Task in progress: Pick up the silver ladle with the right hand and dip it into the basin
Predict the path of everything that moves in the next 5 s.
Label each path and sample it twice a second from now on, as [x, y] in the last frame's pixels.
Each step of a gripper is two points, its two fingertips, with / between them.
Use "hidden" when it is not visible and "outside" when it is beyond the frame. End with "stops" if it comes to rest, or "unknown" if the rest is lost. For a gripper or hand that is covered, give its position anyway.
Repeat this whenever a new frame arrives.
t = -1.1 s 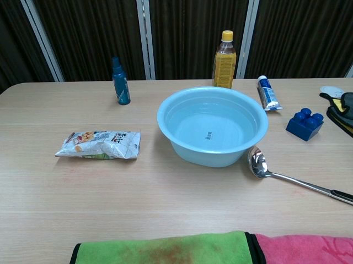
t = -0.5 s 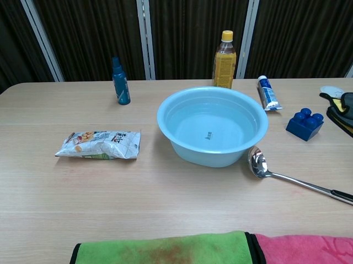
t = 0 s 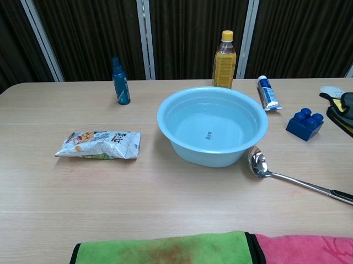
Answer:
silver ladle: [298, 180] [298, 180] [298, 180] [298, 180] [298, 180] [298, 180] [299, 184] [305, 198] [311, 193] [316, 177] [317, 156]
right gripper: outside [352, 153]/[352, 179] [334, 172]/[351, 197] [321, 169]/[337, 192] [320, 172]/[334, 192] [311, 182]/[324, 196] [312, 185]/[317, 190] [318, 189]/[323, 193] [336, 178]/[340, 182] [352, 158]/[352, 163] [352, 133]/[352, 138]

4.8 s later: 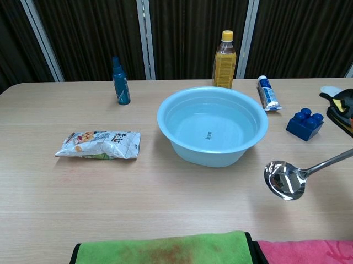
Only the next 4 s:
silver ladle: [317, 167] [318, 140] [293, 119] [261, 100] [251, 106] [247, 115] [249, 124] [252, 125] [254, 115]
right gripper: [352, 145]/[352, 150] [352, 116]/[352, 120] [335, 92]/[338, 97] [289, 80]/[292, 85] [276, 90]/[278, 95] [270, 100]/[273, 105] [273, 111]/[276, 115] [274, 109]/[277, 114] [280, 96]/[282, 101]

